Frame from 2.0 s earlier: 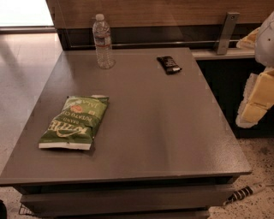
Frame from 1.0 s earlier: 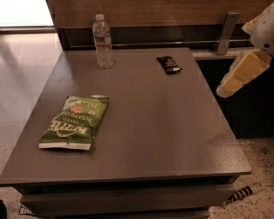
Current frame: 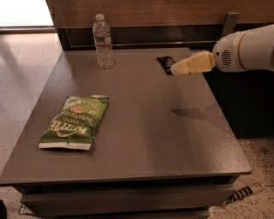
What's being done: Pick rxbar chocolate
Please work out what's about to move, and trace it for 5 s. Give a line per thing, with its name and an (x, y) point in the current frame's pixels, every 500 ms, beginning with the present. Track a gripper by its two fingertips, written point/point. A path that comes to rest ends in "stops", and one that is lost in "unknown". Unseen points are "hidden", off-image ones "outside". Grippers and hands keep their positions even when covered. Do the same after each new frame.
robot gripper with yellow fingers: (173, 70)/(231, 38) (170, 63)/(229, 35) (168, 56)/(226, 32) (162, 53)/(215, 34) (160, 56)/(209, 40) (157, 59)/(205, 44) (153, 59)/(201, 46) (149, 63)/(196, 50) (149, 65)/(195, 53) (157, 64)/(187, 56) (164, 62)/(180, 59)

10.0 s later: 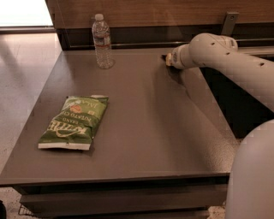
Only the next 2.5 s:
black rxbar chocolate bar: (173, 62) (173, 62) (173, 62) (177, 44) (177, 37) (169, 34)
robot gripper with yellow fingers: (167, 61)/(177, 59) (167, 61)/(177, 59) (167, 61)/(177, 59) (170, 43)/(180, 40) (171, 35)/(181, 32) (165, 32)/(173, 29)

